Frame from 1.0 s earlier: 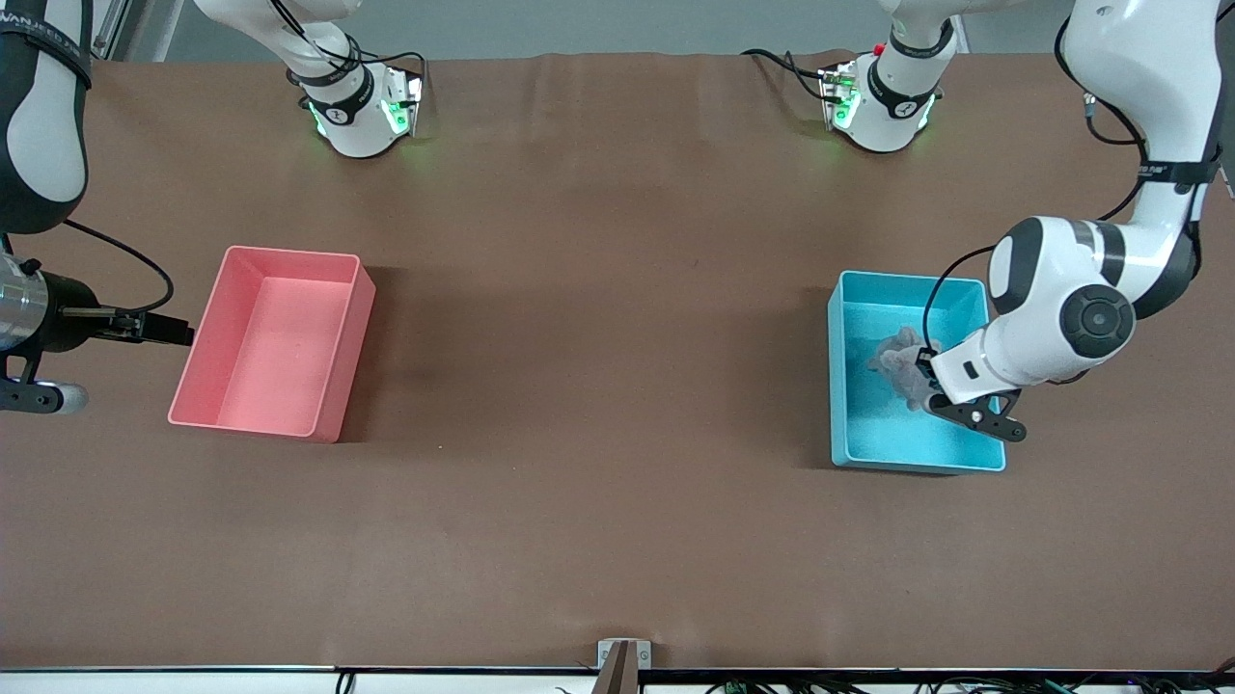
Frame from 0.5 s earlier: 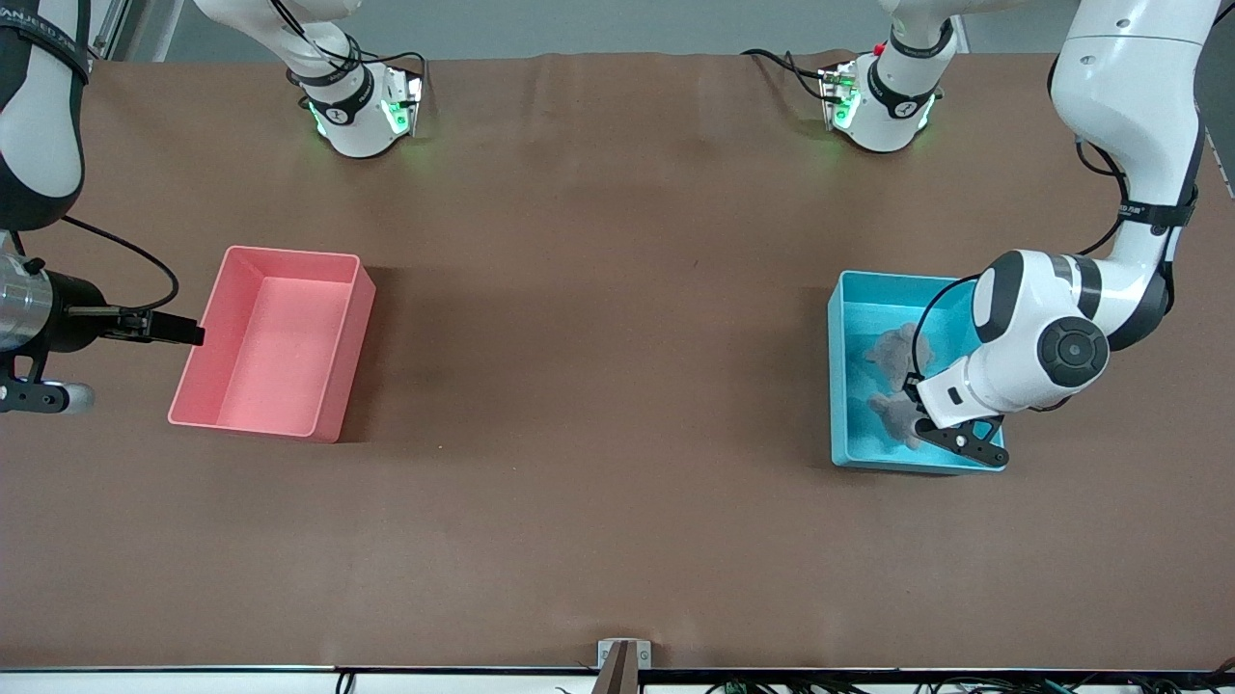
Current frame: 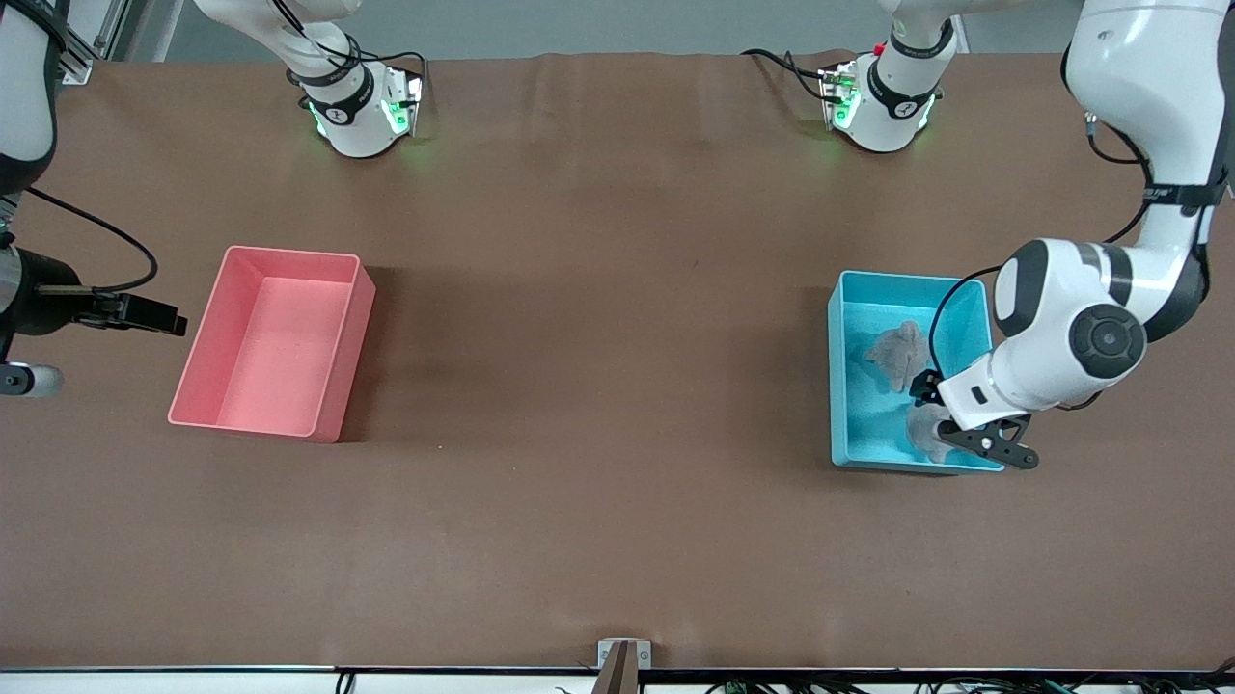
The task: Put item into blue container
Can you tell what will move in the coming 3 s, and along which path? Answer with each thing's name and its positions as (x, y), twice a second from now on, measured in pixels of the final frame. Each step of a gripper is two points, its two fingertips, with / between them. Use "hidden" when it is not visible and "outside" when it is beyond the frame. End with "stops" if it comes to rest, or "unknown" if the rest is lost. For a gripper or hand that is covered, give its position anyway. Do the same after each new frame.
robot's left gripper: (921, 404)/(966, 420) (999, 338)/(1070, 353) (1076, 268)/(1160, 268) (1126, 261)/(1205, 258) (1106, 266)/(1185, 265) (1087, 266)/(1169, 267) (1094, 266)/(1177, 266)
robot's right gripper: (113, 321)/(184, 327) (83, 291)/(154, 299) (64, 252)/(137, 259) (45, 234)/(123, 237) (36, 220)/(114, 223) (33, 194)/(113, 195) (37, 173)/(117, 174)

